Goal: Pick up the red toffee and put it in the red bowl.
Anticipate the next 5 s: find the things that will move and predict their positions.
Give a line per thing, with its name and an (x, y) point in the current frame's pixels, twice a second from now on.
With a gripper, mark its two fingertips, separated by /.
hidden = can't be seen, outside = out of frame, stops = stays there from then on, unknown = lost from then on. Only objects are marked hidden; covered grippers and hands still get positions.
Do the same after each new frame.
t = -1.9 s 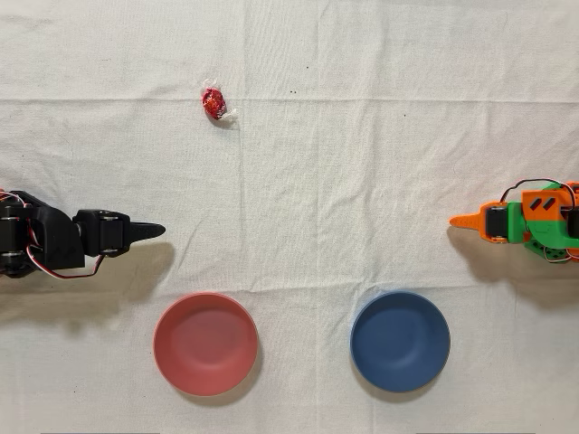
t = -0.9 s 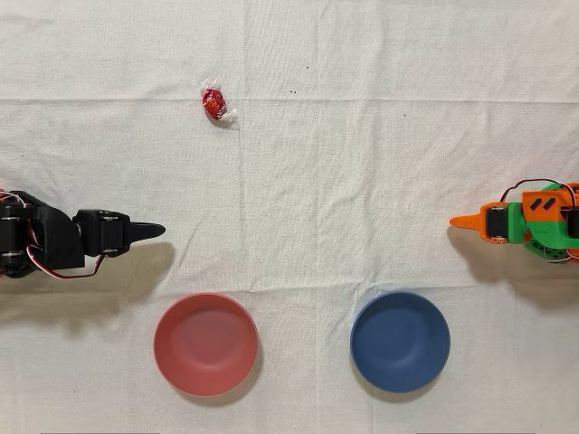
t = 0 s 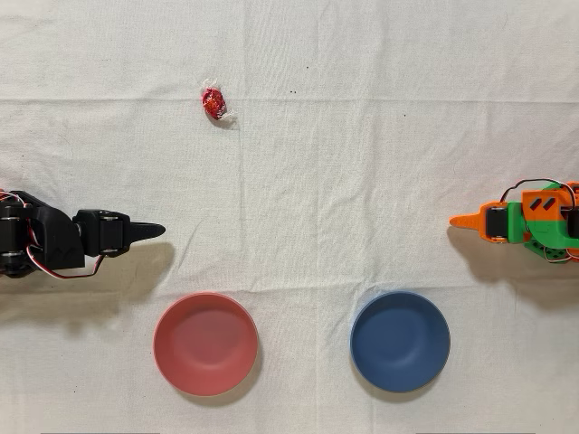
gripper: (163, 229)/(163, 229) (163, 229)/(163, 229) (163, 225)/(163, 225) (149, 220)/(149, 220) (161, 176)/(161, 176) (174, 135)/(174, 135) (184, 120)/(184, 120) (190, 111)/(190, 111) (198, 90)/(198, 89) (203, 89)/(224, 64) (202, 101)/(228, 69)

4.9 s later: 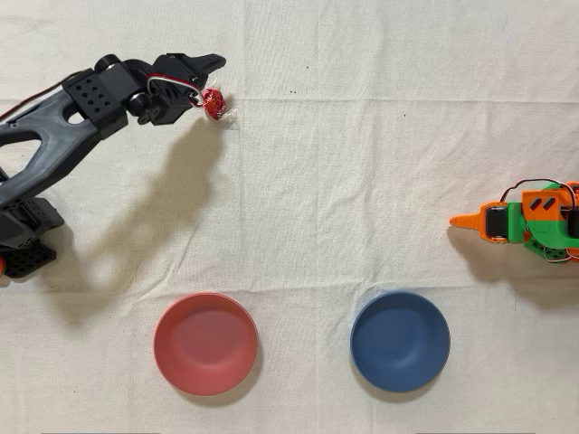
red wrapped toffee: (214, 104) (214, 104) (214, 104) (214, 104) (214, 103) (211, 103) (197, 110) (191, 120) (190, 139) (206, 189) (213, 261)
gripper: (200, 95)/(226, 63) (204, 116)/(230, 87) (210, 115)/(234, 87) (215, 113)/(237, 87) (214, 113)/(221, 106) (213, 115)/(217, 110) (199, 120)/(204, 116) (196, 132)/(200, 127) (192, 149)/(197, 145) (209, 202)/(215, 198) (215, 273)/(221, 271)

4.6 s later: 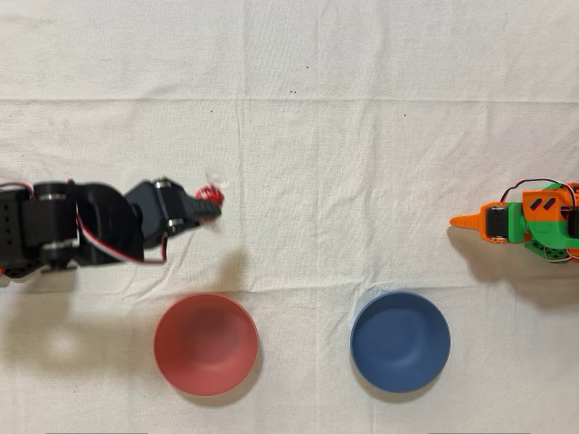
red wrapped toffee: (210, 201) (214, 276) (205, 327) (199, 346) (200, 351) (212, 355) stops
gripper: (212, 216)/(218, 213) (215, 288)/(221, 286) (203, 341)/(209, 341) (198, 361)/(204, 361) (197, 365)/(203, 366) (194, 366)/(223, 369) (194, 366)/(223, 369) (190, 351)/(218, 357) (199, 268)/(208, 268) (191, 222)/(191, 222) (180, 224)/(180, 224)

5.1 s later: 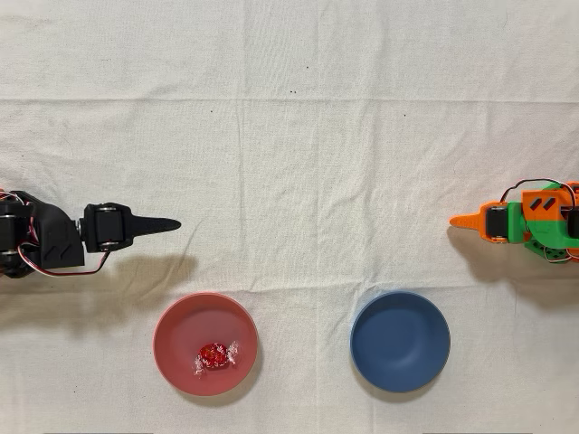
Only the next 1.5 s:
gripper: (181, 224)/(181, 224) (177, 223)/(177, 223) (162, 225)/(162, 225) (162, 225)/(162, 225)

